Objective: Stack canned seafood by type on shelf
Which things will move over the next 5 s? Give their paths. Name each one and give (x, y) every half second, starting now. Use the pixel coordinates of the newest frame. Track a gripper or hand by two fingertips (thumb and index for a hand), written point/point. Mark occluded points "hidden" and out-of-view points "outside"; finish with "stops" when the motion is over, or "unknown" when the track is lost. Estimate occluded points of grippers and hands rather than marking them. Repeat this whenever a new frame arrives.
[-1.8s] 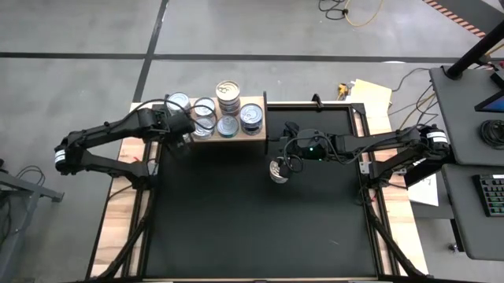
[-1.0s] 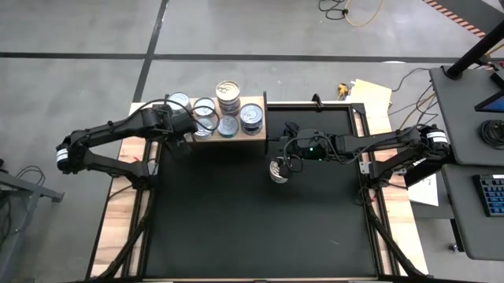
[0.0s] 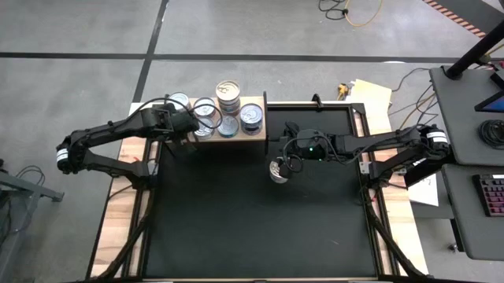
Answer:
left gripper: (197, 141)/(176, 140) (198, 141)/(176, 140) (199, 141)/(177, 140) (199, 141)/(177, 140) (197, 141)/(178, 141) (208, 153)/(191, 153) (209, 183)/(193, 185) (210, 197)/(196, 200) (213, 204)/(201, 209) (217, 208)/(205, 213) (220, 211)/(209, 216)
right gripper: (280, 160)/(281, 176) (280, 160)/(281, 176) (280, 160)/(281, 176) (280, 160)/(281, 176) (280, 160)/(281, 176) (281, 159)/(283, 176) (286, 160)/(287, 177) (289, 160)/(288, 178) (292, 159)/(288, 180) (290, 164)/(285, 179) (287, 171)/(281, 178)

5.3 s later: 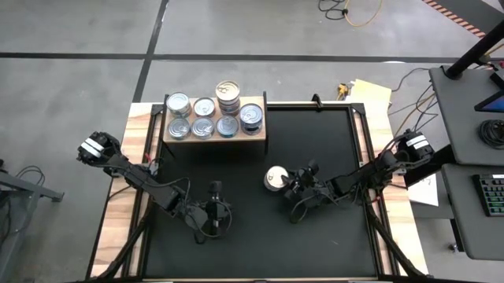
blue can with gold lid: (277, 177) (277, 180) (276, 187) (277, 185) (278, 183) (279, 183) (280, 181) hidden hidden hidden hidden
white and green can: (273, 181) (272, 184) (263, 193) (262, 196) stops
left gripper: (220, 211)/(209, 216) (227, 208)/(218, 214) (246, 208)/(244, 215) (246, 209)/(245, 215) (247, 209)/(245, 215) (241, 204)/(240, 209) (227, 195)/(226, 198) (224, 194)/(224, 196) stops
right gripper: (287, 171)/(281, 178) (287, 174)/(281, 179) (283, 183)/(282, 194) (286, 182)/(285, 195) (290, 181)/(287, 196) (288, 179)/(285, 196) (277, 179)/(277, 197) (274, 178)/(275, 194) (272, 177)/(274, 192) (274, 179)/(276, 190) (274, 171)/(277, 182)

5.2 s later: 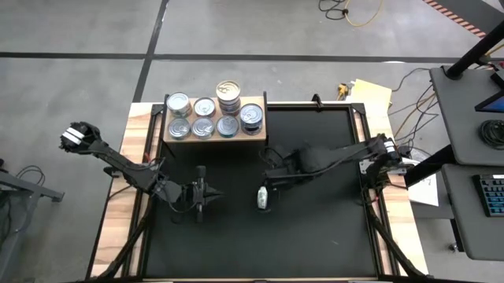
blue can with gold lid: hidden hidden (243, 111) (238, 100) (232, 90) (229, 84) (230, 85) (230, 87) stops
right gripper: (273, 167)/(276, 178) (255, 132)/(257, 142) (242, 106)/(244, 116) (238, 96)/(240, 106) (234, 86)/(236, 96) (232, 80)/(234, 91) stops

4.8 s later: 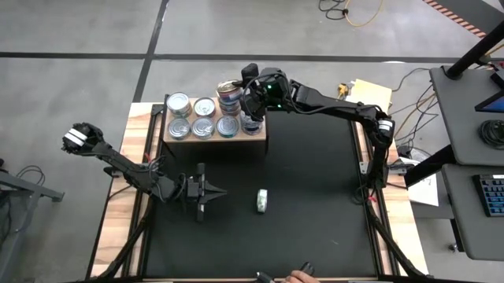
hand on the right: (279, 281)/(287, 278) (273, 281)/(281, 278) (269, 274)/(280, 274) (267, 274)/(278, 274) (267, 274)/(278, 274) (266, 275)/(278, 275) (266, 276)/(277, 276) (265, 274)/(276, 276) (265, 271)/(275, 275) stops

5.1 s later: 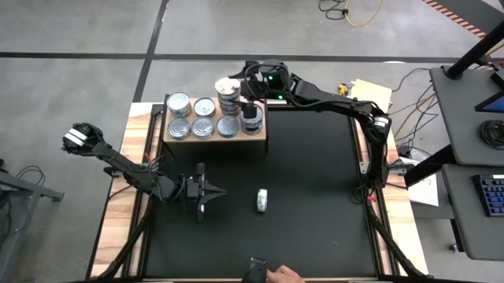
left gripper: (228, 191)/(228, 193) (228, 191)/(228, 193) (228, 191)/(228, 193) (229, 194)/(229, 195) (232, 200)/(232, 202) (243, 207)/(243, 210) (247, 210)/(247, 213) (244, 204)/(251, 211) (250, 201)/(262, 213) (255, 200)/(268, 208) (257, 199)/(267, 204)
right gripper: (228, 76)/(234, 101) (231, 75)/(235, 101) (252, 95)/(254, 117) (268, 122)/(266, 135) (285, 160)/(289, 175) (285, 181)/(295, 193) (282, 194)/(285, 209) (276, 201)/(278, 208) (270, 204)/(272, 208) stops

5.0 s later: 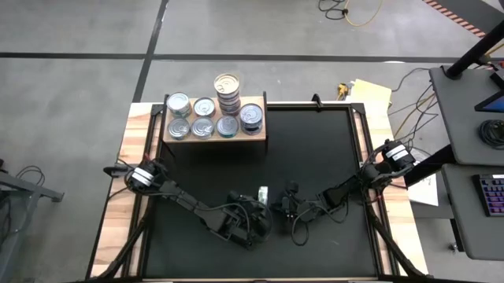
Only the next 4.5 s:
white and green can: (262, 198) (262, 200) (261, 202) (256, 203) (245, 202) (236, 203) (237, 209) (241, 210) (238, 206) (236, 199)
left gripper: (257, 199)/(267, 204) (256, 200)/(266, 205) (255, 201)/(265, 207) (252, 201)/(259, 208) (243, 202)/(247, 208) (234, 200)/(237, 208) (237, 206)/(237, 212) (242, 210)/(240, 212) (240, 206)/(238, 208) (238, 199)/(236, 202)
right gripper: (270, 205)/(272, 208) (270, 206)/(272, 209) (271, 206)/(272, 210) (269, 207)/(271, 211) (265, 206)/(268, 215) (265, 201)/(269, 214) (269, 205)/(270, 217) (265, 214)/(263, 221) (265, 208)/(262, 214) (272, 204)/(269, 210)

